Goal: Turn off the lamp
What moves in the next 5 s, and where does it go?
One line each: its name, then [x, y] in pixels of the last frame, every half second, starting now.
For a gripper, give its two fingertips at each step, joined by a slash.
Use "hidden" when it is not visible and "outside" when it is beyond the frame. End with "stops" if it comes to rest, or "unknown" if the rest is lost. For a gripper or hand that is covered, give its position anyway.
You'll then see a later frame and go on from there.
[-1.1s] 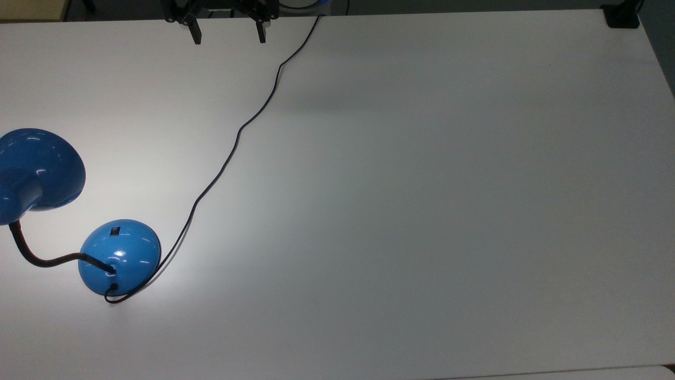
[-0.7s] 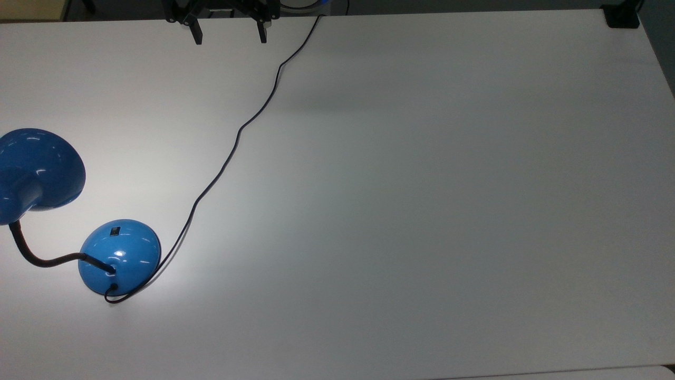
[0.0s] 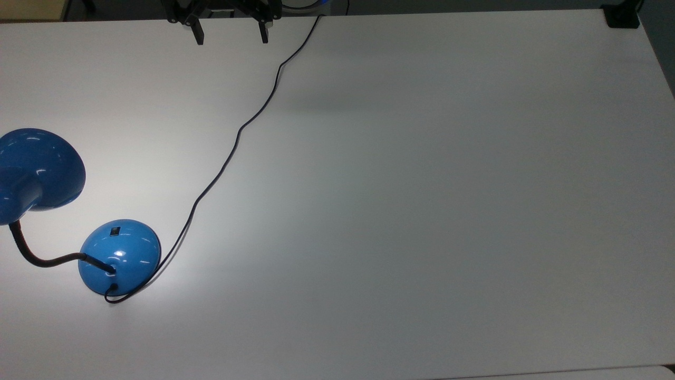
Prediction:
gripper: [204, 40]/[263, 39] [203, 41]/[261, 30] [149, 39]/[203, 35] [150, 105]/[153, 105] [122, 173]/[123, 174] [105, 209]/[106, 209] [108, 225]/[108, 225] [110, 227]/[110, 227] [106, 229]/[106, 229] [114, 230]/[114, 230] [116, 230]/[117, 230]

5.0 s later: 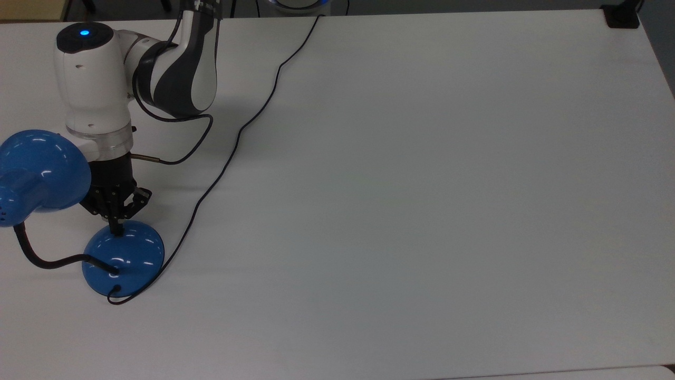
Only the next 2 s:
gripper: [116, 230]/[117, 230] [120, 225]/[121, 225] [135, 193]/[136, 193] [141, 81]/[176, 79] [197, 22]/[255, 13]

